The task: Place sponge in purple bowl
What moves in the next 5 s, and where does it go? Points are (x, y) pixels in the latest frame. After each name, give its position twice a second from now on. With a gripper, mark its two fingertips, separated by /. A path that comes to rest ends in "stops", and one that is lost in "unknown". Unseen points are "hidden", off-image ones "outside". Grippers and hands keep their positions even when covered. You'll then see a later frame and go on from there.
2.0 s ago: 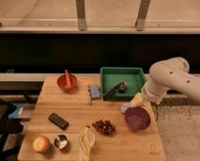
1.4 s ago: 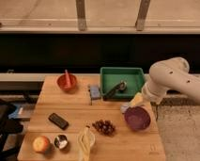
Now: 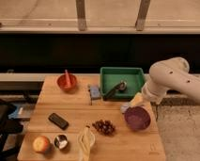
robot's right gripper: (134, 105)/(157, 102) (129, 99)/(151, 94) (108, 91)/(128, 84) (100, 90)/(119, 82) (100, 91)/(119, 83) (86, 89)/(104, 79) (81, 89)/(98, 80) (79, 93)/(96, 85) (77, 96)/(94, 88) (80, 99)/(96, 92) (82, 98)/(99, 91)

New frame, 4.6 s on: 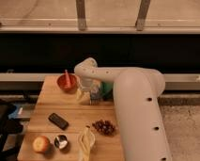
blue sponge: (95, 92) (95, 92) (95, 92) (95, 93) (94, 94) (93, 94) (88, 88) (88, 82) (99, 82) (113, 83) (125, 91)
robot's right gripper: (80, 99)/(97, 92) (82, 97)/(99, 90) (84, 97)/(100, 92) (90, 97)/(97, 94) (93, 95)/(94, 95) (93, 95)/(94, 95) (88, 88)/(89, 88) (85, 80)/(86, 80) (98, 83)/(99, 82) (112, 80)/(113, 80) (124, 89)/(125, 89)

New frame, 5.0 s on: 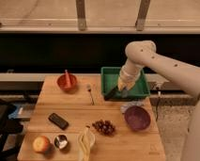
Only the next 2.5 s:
blue sponge: (125, 91) (131, 105) (133, 109) (135, 113) (137, 117) (136, 118)
robot's right gripper: (124, 89)/(125, 89) (130, 102)/(131, 102) (135, 116)/(137, 116) (131, 118)/(146, 121) (127, 113)/(150, 116) (127, 112)/(150, 115)

